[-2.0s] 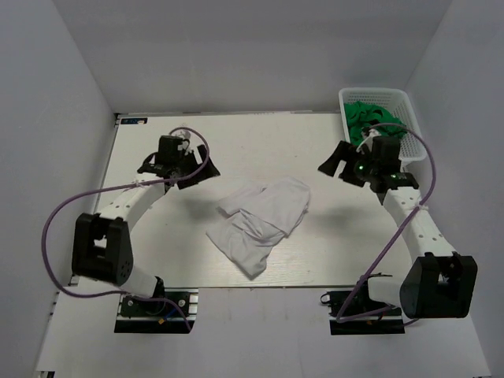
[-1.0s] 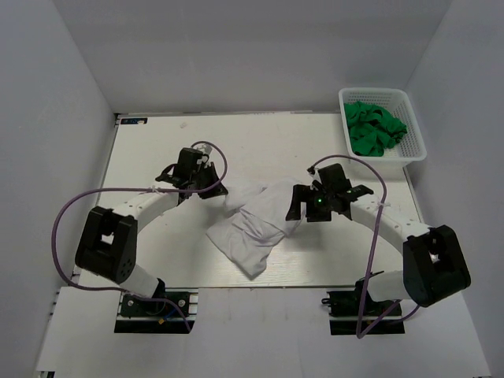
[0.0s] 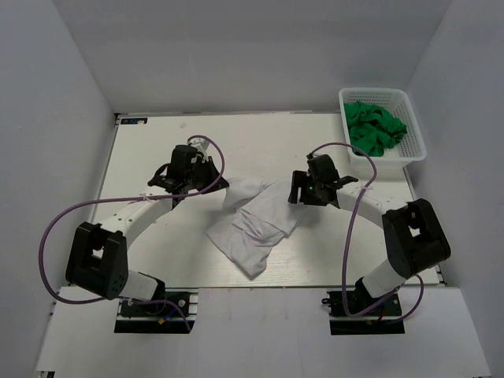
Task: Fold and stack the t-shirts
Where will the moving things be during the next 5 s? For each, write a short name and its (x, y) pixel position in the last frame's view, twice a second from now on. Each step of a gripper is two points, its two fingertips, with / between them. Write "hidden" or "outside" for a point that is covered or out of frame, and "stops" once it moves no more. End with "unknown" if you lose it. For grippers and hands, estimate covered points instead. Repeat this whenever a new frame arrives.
white t-shirt: (257, 221) (257, 221) (263, 177) (274, 133) (273, 132) (258, 170) (244, 207) (247, 199) (249, 193) (250, 190) (252, 187)
robot's left gripper: (228, 184)/(228, 184) (228, 184)/(228, 184) (217, 145)/(217, 145) (174, 83)/(174, 83) (136, 59)/(136, 59) (79, 79)/(79, 79) (151, 95)/(151, 95) (186, 122)/(186, 122) (193, 112)/(193, 112) (184, 118)/(206, 112) (200, 154)/(222, 147)
robot's right gripper: (290, 200)/(308, 201) (295, 198)/(296, 198) (315, 149)/(315, 149) (361, 87)/(361, 87) (393, 72)/(393, 72) (381, 121)/(381, 121) (331, 135)/(331, 135) (306, 151)/(306, 151) (295, 122)/(296, 122) (285, 129)/(306, 128) (316, 170)/(339, 177)

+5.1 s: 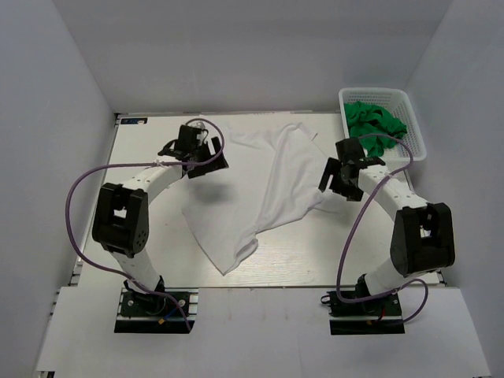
white t-shirt: (252, 186) (252, 186) (253, 188) (254, 197) (254, 204) (252, 204) (242, 207) (232, 207) (232, 207) (234, 207) (236, 204)
robot's left gripper: (206, 173)/(227, 166) (208, 190)/(229, 182) (202, 196)/(224, 188) (194, 200)/(216, 193) (194, 194)/(217, 186) (197, 215)/(220, 206) (173, 224)/(196, 214) (177, 174)/(200, 165) (185, 183)/(206, 176) stops
robot's right gripper: (324, 191)/(346, 199) (330, 206)/(345, 212) (341, 213)/(341, 213) (349, 242)/(349, 242) (328, 196)/(350, 206) (306, 210)/(327, 217) (283, 226)/(303, 227) (284, 175)/(307, 177) (305, 170)/(326, 175) (317, 166)/(317, 166) (320, 144)/(320, 144)

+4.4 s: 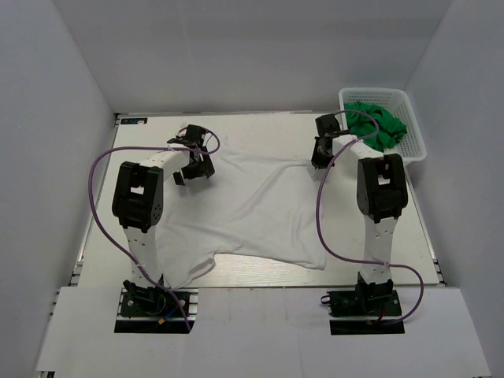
white t-shirt: (234, 207) (235, 204) (238, 200) (239, 200) (239, 197) (245, 176) (246, 171) stops
robot's left gripper: (184, 183)/(206, 177) (185, 182)/(207, 176) (186, 177)/(208, 171) (184, 160)/(206, 154) (186, 163)/(207, 157) (192, 138)/(212, 133) (183, 134)/(205, 127) (173, 231)/(197, 219) (175, 254)/(197, 240) (188, 246)/(188, 246) (189, 244)/(189, 244)
robot's right gripper: (317, 167)/(318, 167) (318, 149)/(318, 149) (310, 138)/(332, 138) (297, 147)/(319, 147) (293, 159)/(313, 159) (295, 136)/(314, 138) (293, 117)/(314, 115) (303, 181)/(325, 183) (306, 182)/(328, 186) (312, 190)/(334, 194) (316, 215)/(338, 222)

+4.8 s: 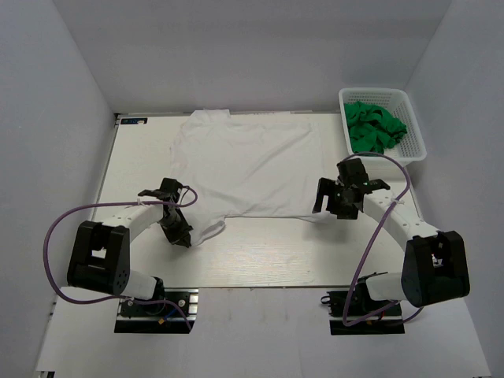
white t-shirt: (246, 171) (246, 171) (246, 171) (245, 166) (246, 160) (246, 155) (246, 153) (246, 153) (246, 153) (240, 173) (235, 200)
robot's left gripper: (189, 245)/(189, 245) (188, 244)/(188, 244) (189, 241)/(189, 241) (200, 190)/(200, 190) (194, 156)/(194, 156) (193, 142)/(193, 142) (192, 138)/(192, 138) (181, 146)/(201, 136) (184, 176)/(204, 165) (174, 201)/(194, 188) (166, 249)/(187, 233)
robot's right gripper: (314, 211)/(337, 216) (316, 216)/(335, 223) (325, 219)/(325, 219) (321, 197)/(321, 197) (318, 179)/(318, 179) (320, 161)/(320, 161) (319, 156)/(319, 156) (301, 147)/(322, 152) (291, 169)/(311, 174) (291, 185)/(310, 190) (295, 222)/(314, 228)

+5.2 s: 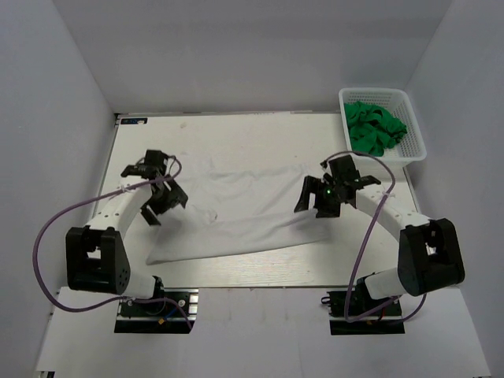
white t-shirt: (234, 209) (234, 209) (234, 209) (234, 209) (234, 209) (234, 209) (234, 209) (234, 209) (235, 211) (237, 218) (239, 225)
robot's left gripper: (160, 223)/(182, 207) (166, 147)/(186, 135) (171, 153)/(189, 144) (182, 153)/(183, 152) (185, 152)/(185, 152) (185, 153)/(185, 153) (186, 154)/(186, 154) (185, 152)/(185, 152) (180, 157)/(180, 157) (173, 185)/(173, 185) (171, 219)/(171, 219)
robot's right gripper: (295, 210)/(315, 215) (293, 153)/(314, 157) (297, 154)/(318, 158) (300, 152)/(321, 157) (298, 157)/(318, 161) (300, 158)/(308, 160) (306, 162)/(313, 163) (307, 163)/(307, 163) (310, 165)/(310, 165) (316, 175)/(316, 175) (319, 184)/(319, 184)

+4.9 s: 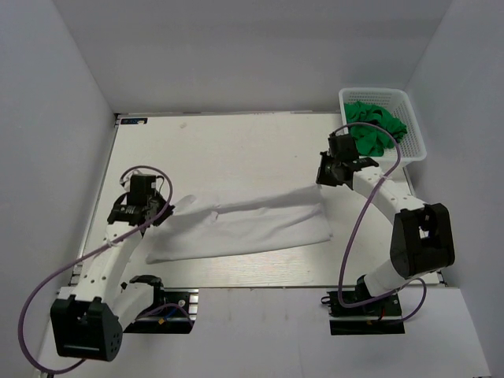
robot's left gripper: (171, 211)/(171, 211) (171, 252)/(186, 234) (171, 226)/(189, 206) (194, 216)/(211, 201) (204, 239)/(223, 227) (193, 210)/(215, 199) (205, 216)/(225, 207) (220, 216)/(239, 209) (198, 211)/(222, 205) (157, 227)/(178, 212) (158, 215)/(172, 204)
robot's right gripper: (318, 181)/(318, 181) (313, 194)/(328, 197) (305, 189)/(327, 193) (288, 198)/(308, 202) (289, 202)/(308, 206) (290, 201)/(310, 205) (291, 202)/(311, 206) (291, 202)/(311, 206) (292, 202)/(312, 206) (293, 200)/(313, 203) (294, 200)/(315, 203)

